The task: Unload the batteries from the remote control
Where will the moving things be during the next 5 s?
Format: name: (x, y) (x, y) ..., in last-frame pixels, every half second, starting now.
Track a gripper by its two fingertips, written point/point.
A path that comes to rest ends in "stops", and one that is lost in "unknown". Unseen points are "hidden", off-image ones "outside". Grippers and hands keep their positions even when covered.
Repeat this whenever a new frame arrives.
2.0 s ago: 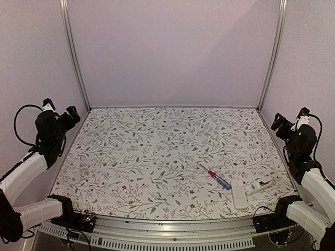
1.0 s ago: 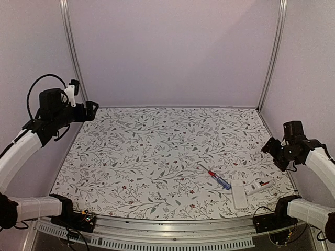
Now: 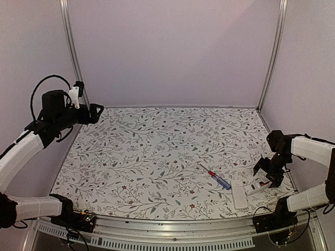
white remote control with open battery bay: (259, 187) (258, 187) (255, 187) (252, 185) (240, 173) (225, 158) (225, 157) (225, 157) (225, 157) (225, 156) (224, 153)
red battery: (265, 184) (265, 184) (260, 181) (256, 178) (242, 165) (228, 152) (228, 152) hidden hidden hidden hidden
black battery: (263, 183) (263, 183) (258, 181) (253, 177) (240, 165) (226, 152) (226, 151) hidden hidden hidden hidden
robot's left gripper: (86, 107)/(103, 108) (87, 107)/(104, 108) (87, 107)/(104, 108) (86, 107)/(104, 108) (85, 107)/(103, 108) (85, 107)/(103, 108) (84, 110)/(103, 111) (79, 109)/(99, 109) stops
robot's right gripper: (255, 175)/(270, 186) (255, 178)/(269, 187) (253, 179)/(264, 185) (248, 175)/(257, 179) (238, 165)/(247, 167) (212, 136)/(219, 137) (214, 138)/(227, 140) (223, 155)/(238, 158) (220, 157)/(232, 160) (218, 160)/(230, 162) (220, 160)/(229, 162)

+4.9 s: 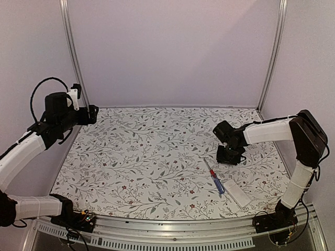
white remote control with open battery bay: (225, 155) (221, 140) (184, 135) (172, 139) (168, 142) (160, 159) (164, 165) (167, 169) (169, 171) (168, 173) (168, 174)
screwdriver with blue and red handle: (215, 177) (215, 177) (215, 177) (215, 177) (215, 177) (215, 177) (215, 177) (215, 177) (215, 176) (209, 160) (195, 145)
red battery: hidden hidden (183, 127) (170, 130) (166, 135) (157, 152) (160, 159) (163, 164) (164, 167) (163, 170) (162, 172)
black battery: hidden hidden (181, 129) (168, 132) (164, 137) (155, 154) (159, 161) (162, 166) (164, 169) (163, 172) (162, 174)
robot's left gripper: (79, 109)/(98, 109) (86, 109)/(103, 108) (142, 128)/(153, 125) (153, 129)/(162, 123) (161, 130)/(162, 128) (151, 147)/(153, 146) (154, 154)/(155, 152) (158, 159)/(160, 157) (153, 164)/(163, 154) (138, 159)/(153, 150) (152, 121)/(162, 122)
robot's right gripper: (221, 160)/(229, 162) (216, 142)/(225, 142) (185, 143)/(192, 139) (174, 146)/(179, 141) (172, 149)/(177, 143) (181, 156)/(193, 147) (210, 176)/(221, 174) (214, 178)/(222, 176) (212, 177)/(216, 176) (211, 162)/(214, 161) (194, 146)/(194, 145)

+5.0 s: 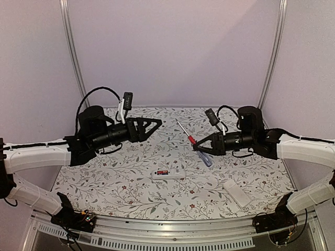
screwdriver with blue and red handle: (196, 145) (191, 141) (189, 140) (189, 140) (183, 127) (174, 119) (172, 118) (173, 119) (184, 118) (196, 118) (195, 120)
robot's left gripper: (151, 121)/(161, 122) (171, 121)/(172, 127) (173, 122)/(172, 124) (172, 121)/(172, 121) (164, 109)/(164, 109) (155, 109)/(155, 108) (152, 108)/(152, 107) (152, 108)/(152, 108) (147, 128)/(156, 122) (153, 164)/(161, 168) (157, 166)/(165, 172)
robot's right gripper: (194, 147)/(195, 146) (191, 144)/(191, 143) (190, 144)/(189, 143) (190, 144)/(188, 144) (190, 135)/(190, 131) (193, 128)/(196, 122) (183, 125)/(186, 122) (180, 124)/(181, 123) (189, 121)/(190, 121) (201, 121)/(203, 121) (200, 124)/(202, 124)

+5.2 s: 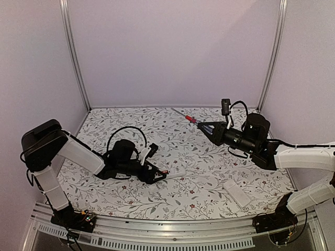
white remote control with open battery bay: (169, 174) (169, 173) (171, 172) (176, 170) (177, 170) (178, 170) stops
screwdriver with blue and red handle: (195, 121) (194, 123) (196, 128) (204, 145) (201, 166) (198, 168) (198, 170) (198, 171) stops
red battery: (163, 172) (163, 172) (164, 172) (170, 170) (171, 170) (172, 170) (173, 170) (174, 170) (174, 170) (174, 170) (169, 175)
black battery: (163, 174) (164, 174) (166, 174) (171, 173) (172, 172) (174, 172) stops
robot's left gripper: (157, 169)/(166, 177) (153, 171)/(165, 181) (156, 174)/(162, 180) (162, 174)/(168, 180) (164, 174)/(169, 180) (165, 174)/(170, 180) stops
robot's right gripper: (199, 125)/(201, 124) (198, 127)/(200, 127) (200, 128)/(202, 128) (209, 146)/(212, 146) (204, 167)/(206, 167) (201, 170)/(204, 170) (201, 170)/(203, 170) (201, 172)/(203, 172) stops

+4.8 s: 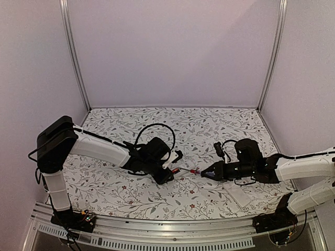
screwdriver with blue and red handle: (199, 173) (193, 173) (196, 173) (199, 174) (201, 174) (198, 174) (196, 174) (197, 173) (214, 166) (223, 161) (217, 164)
red battery: (175, 170) (157, 186) (156, 187) stops
black battery: (176, 172) (176, 172) (176, 172) (176, 172) (174, 174) (168, 179) (162, 184) (159, 186) stops
robot's left gripper: (167, 174)/(172, 180) (167, 174)/(173, 180) (168, 173)/(173, 180) (168, 173)/(173, 180) (168, 173)/(173, 180) (168, 173)/(173, 180) (168, 173)/(173, 180) (168, 173)/(174, 180) (163, 170)/(173, 183) (150, 145)/(164, 150) (141, 138)/(156, 138)
robot's right gripper: (201, 175)/(204, 175) (198, 175)/(200, 175) (204, 172)/(206, 172) (205, 175)/(208, 175) (204, 176)/(207, 176) (204, 177)/(206, 177) (199, 177)/(201, 176) (203, 175)/(204, 175) (218, 167)/(220, 168) (225, 161)/(228, 162) (219, 164)/(221, 165)

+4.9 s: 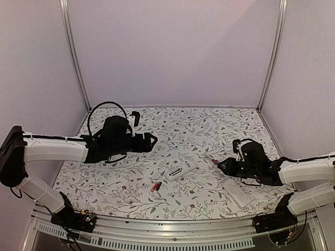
plain white rectangular remote cover: (237, 193) (237, 193) (237, 193) (237, 193) (234, 195) (233, 196) (226, 186) (213, 176) (203, 175) (193, 179) (187, 183)
robot's left gripper: (141, 139)/(156, 139) (135, 133)/(150, 131) (127, 122)/(142, 120) (114, 112)/(128, 111) (114, 111)/(127, 110) (113, 111)/(126, 110) (112, 109)/(125, 108) (119, 118)/(129, 118) (141, 126)/(149, 125) (161, 159)/(170, 157) (171, 167)/(178, 164)
robot's right gripper: (219, 165)/(222, 165) (219, 160)/(225, 162) (216, 157)/(232, 159) (218, 176)/(236, 177) (220, 189)/(238, 189) (223, 192)/(238, 192) (224, 188)/(235, 187) (198, 162)/(208, 160) (195, 173)/(204, 167) (184, 181)/(191, 173) (178, 184)/(184, 175)

